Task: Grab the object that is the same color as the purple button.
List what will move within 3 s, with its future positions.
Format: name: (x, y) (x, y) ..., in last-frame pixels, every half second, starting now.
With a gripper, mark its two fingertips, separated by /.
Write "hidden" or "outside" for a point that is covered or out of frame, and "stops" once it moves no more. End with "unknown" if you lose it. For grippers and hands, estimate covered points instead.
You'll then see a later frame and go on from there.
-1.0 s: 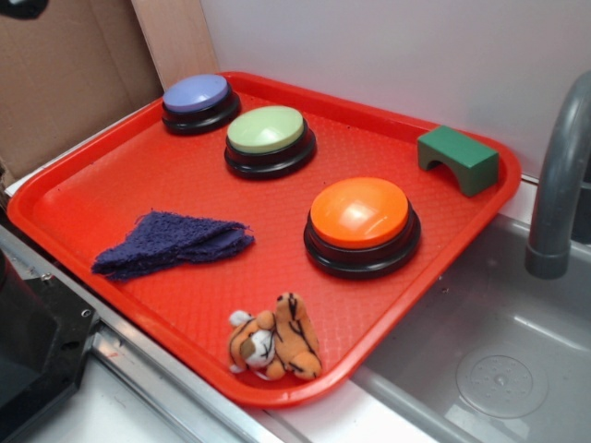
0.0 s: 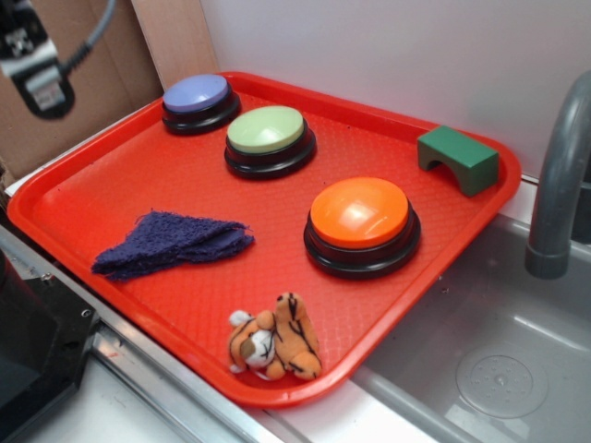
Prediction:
dark purple cloth: (171, 244) (171, 244) (175, 245) (184, 237) (184, 231) (173, 225) (153, 210)
robot's right gripper: (37, 66)/(59, 100) (119, 147)/(111, 198) (172, 214)/(157, 264) (185, 221)/(175, 265) (183, 223)/(178, 256) (166, 223)/(166, 252) (131, 177)/(143, 199)

